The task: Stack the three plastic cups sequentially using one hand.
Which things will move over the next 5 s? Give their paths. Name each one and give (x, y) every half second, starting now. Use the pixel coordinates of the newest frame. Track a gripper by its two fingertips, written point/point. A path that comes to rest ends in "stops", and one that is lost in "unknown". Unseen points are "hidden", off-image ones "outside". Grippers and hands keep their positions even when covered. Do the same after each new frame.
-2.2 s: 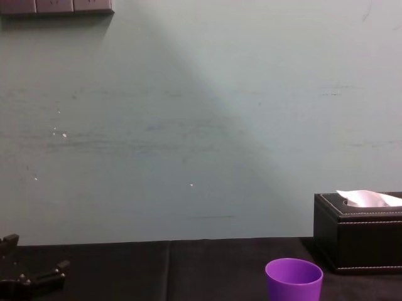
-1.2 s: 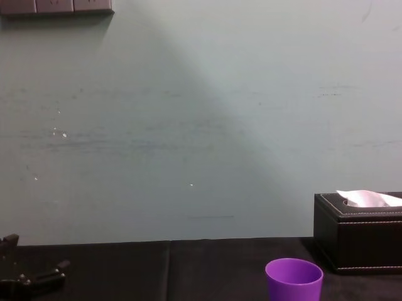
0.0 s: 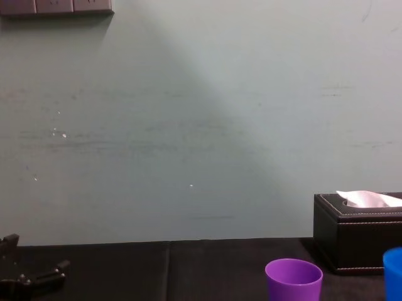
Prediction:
blue plastic cup: (400, 286) (374, 225) (328, 201) (303, 223) (294, 246) (294, 268) (294, 286) stops
right gripper: outside (364, 213)/(387, 202) (313, 189)/(340, 179) (288, 214)/(315, 202) (278, 233)/(307, 219) (275, 242)/(309, 226) (272, 249)/(311, 231) (277, 249)/(316, 231) (295, 248)/(334, 228) outside outside

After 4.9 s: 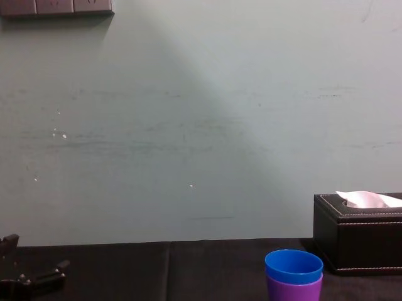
lime green plastic cup: hidden hidden hidden hidden hidden hidden (326, 283) (326, 245) (317, 209) (300, 213) (294, 227)
right gripper: outside outside outside outside outside outside (299, 291)/(339, 267) (299, 245)/(337, 227) (293, 204)/(326, 191) (277, 209)/(307, 196) (272, 223)/(301, 210)

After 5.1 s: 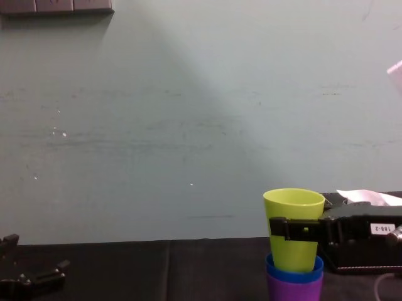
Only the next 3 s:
lime green plastic cup: (294, 230) (293, 236) (294, 254) (294, 279) stops
right gripper: (272, 226)/(301, 213) (271, 232)/(300, 218) (270, 234)/(303, 219) (272, 225)/(310, 211) (281, 202)/(320, 190) outside outside

